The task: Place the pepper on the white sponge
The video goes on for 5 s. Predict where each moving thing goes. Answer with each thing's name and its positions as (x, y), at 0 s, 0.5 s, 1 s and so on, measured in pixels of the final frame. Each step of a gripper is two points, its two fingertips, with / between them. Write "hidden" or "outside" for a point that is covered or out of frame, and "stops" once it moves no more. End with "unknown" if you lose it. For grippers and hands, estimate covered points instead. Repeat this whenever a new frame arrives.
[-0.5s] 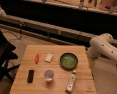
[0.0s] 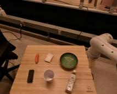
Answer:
robot gripper: (90, 69)/(86, 53) (88, 68)/(83, 52) (86, 67)/(80, 52) (83, 66)/(77, 51) (81, 65)/(75, 50) (78, 64)/(72, 50) (76, 63)/(69, 49) (74, 62)/(66, 48) (71, 61)/(63, 48) (69, 60)/(60, 47) (66, 60)/(57, 47)

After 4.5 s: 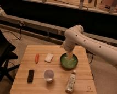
robot gripper: (69, 60)/(60, 47) (66, 60)/(57, 47) (63, 60)/(55, 47) (61, 60)/(52, 47) (58, 59)/(49, 47) (55, 59)/(47, 47) (53, 59)/(44, 47) (50, 59)/(41, 47) (47, 58)/(39, 47) (45, 58)/(36, 48) (42, 58)/(34, 48)

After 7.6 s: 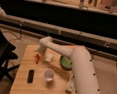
robot gripper: (44, 61)/(34, 51) (43, 61)/(34, 51) (42, 60)/(34, 52) (42, 60)/(34, 52) (41, 59)/(33, 52) (41, 59)/(33, 52) (41, 59)/(33, 53) (40, 59)/(33, 53) (40, 59)/(34, 54) (39, 59)/(34, 54) (39, 59)/(34, 55)

